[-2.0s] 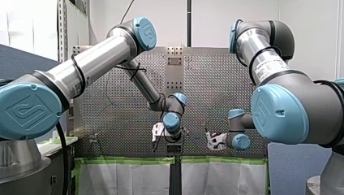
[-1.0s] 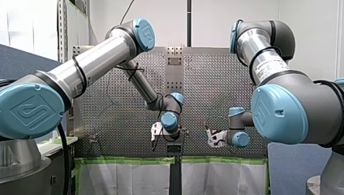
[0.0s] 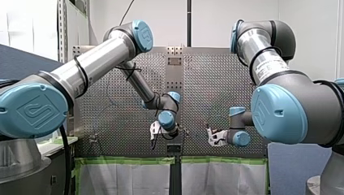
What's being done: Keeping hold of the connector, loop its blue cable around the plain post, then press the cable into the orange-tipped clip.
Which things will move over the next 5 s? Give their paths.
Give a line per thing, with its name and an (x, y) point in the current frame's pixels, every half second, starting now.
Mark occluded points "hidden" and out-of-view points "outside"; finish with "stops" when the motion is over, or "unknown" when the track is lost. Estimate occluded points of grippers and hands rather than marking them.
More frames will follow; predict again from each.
robot's right gripper: (217, 134) (218, 132) (218, 131) (218, 130) (219, 129) (220, 126) (220, 128) stops

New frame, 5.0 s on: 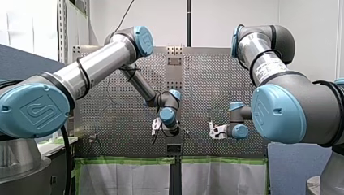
robot's left gripper: (177, 131) (178, 130) (179, 132) (182, 136) (184, 136) (184, 136) (184, 136) (185, 134) (185, 135) (185, 134) (183, 123)

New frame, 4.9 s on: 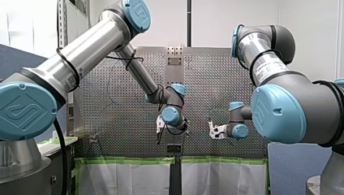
robot's left gripper: (185, 125) (186, 115) (184, 104) (179, 96) (173, 93) stops

